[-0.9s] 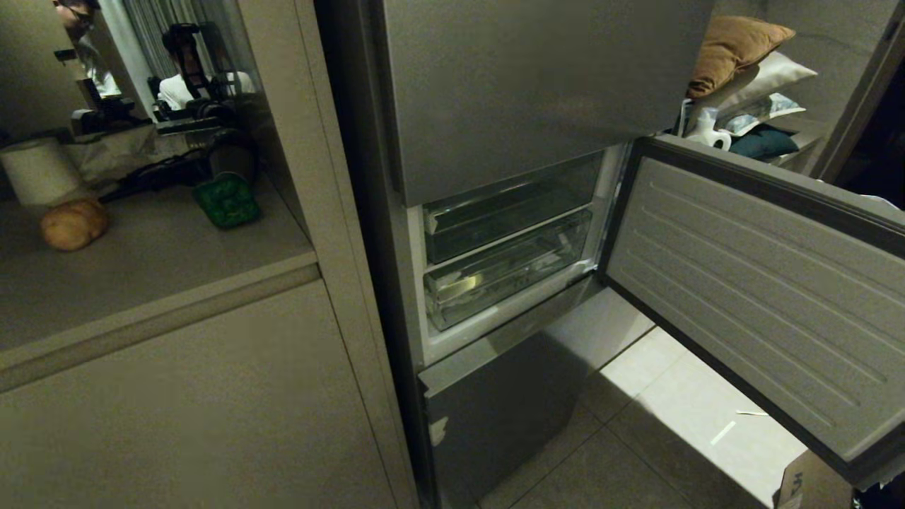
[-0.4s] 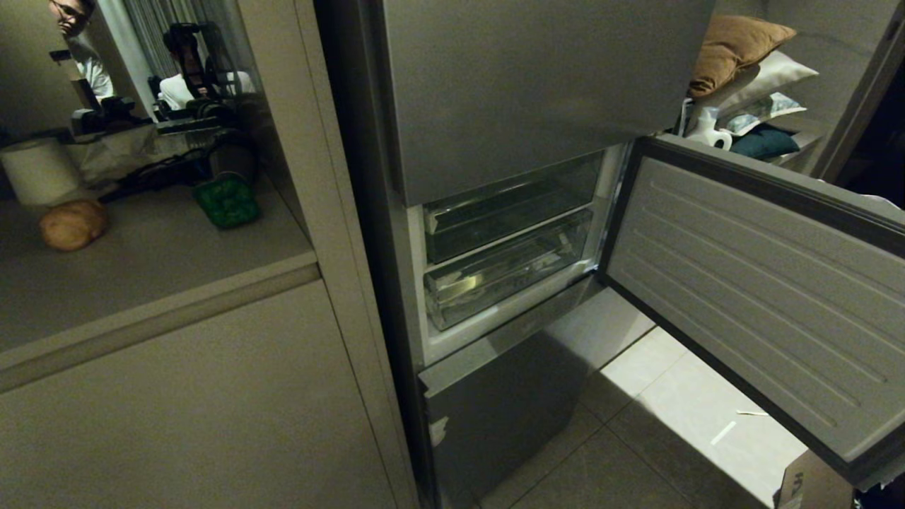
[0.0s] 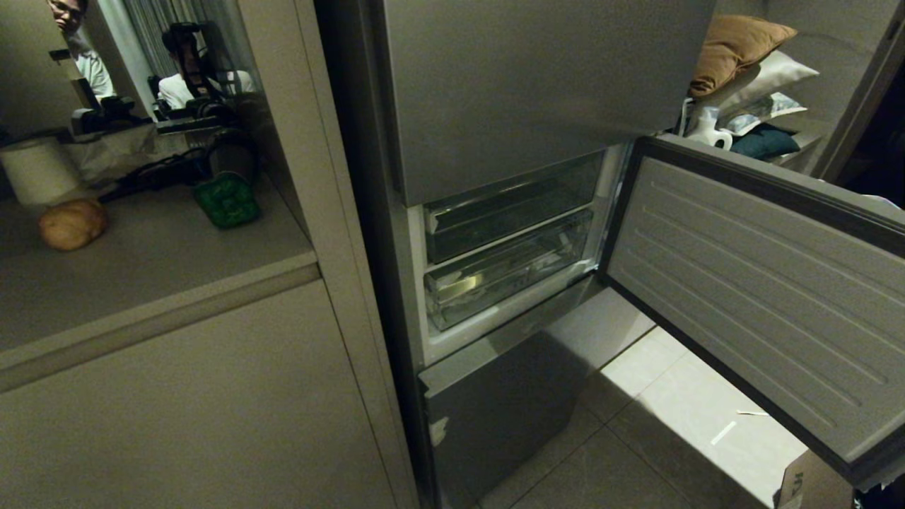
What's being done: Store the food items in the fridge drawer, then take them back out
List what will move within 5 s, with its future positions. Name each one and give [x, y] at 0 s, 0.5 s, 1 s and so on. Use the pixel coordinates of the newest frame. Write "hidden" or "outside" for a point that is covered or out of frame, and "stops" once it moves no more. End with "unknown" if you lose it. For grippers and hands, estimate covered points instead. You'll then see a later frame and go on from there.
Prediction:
gray fridge door with tape: [768, 284] [768, 284] [768, 284] [768, 284] [767, 288] [762, 303] [736, 318] [705, 320] [674, 320] [643, 318] [585, 293]
robot's right gripper: outside outside outside outside outside outside outside outside [828, 339] [702, 332] [623, 297]

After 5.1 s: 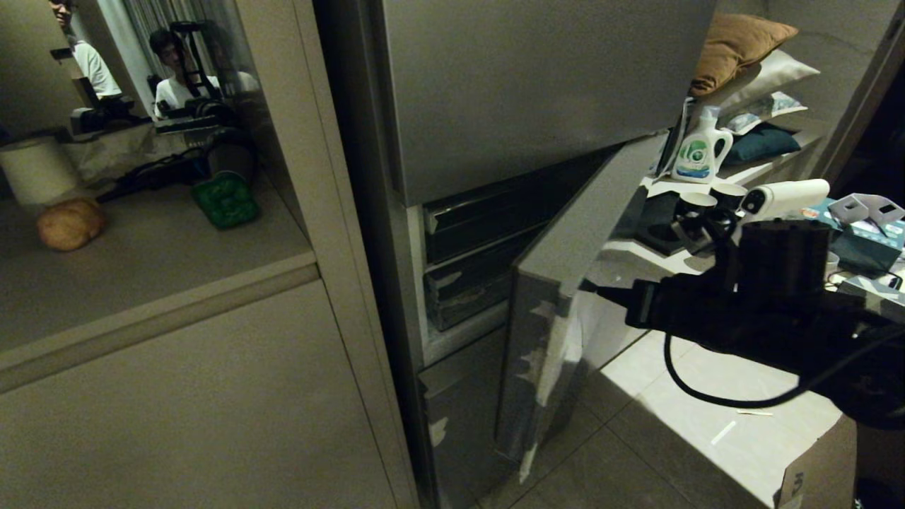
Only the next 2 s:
gray fridge door with tape: [577, 290] [533, 262] [525, 256] stops
robot's right gripper: [610, 290] [539, 251] [547, 273] [674, 358] [878, 467]

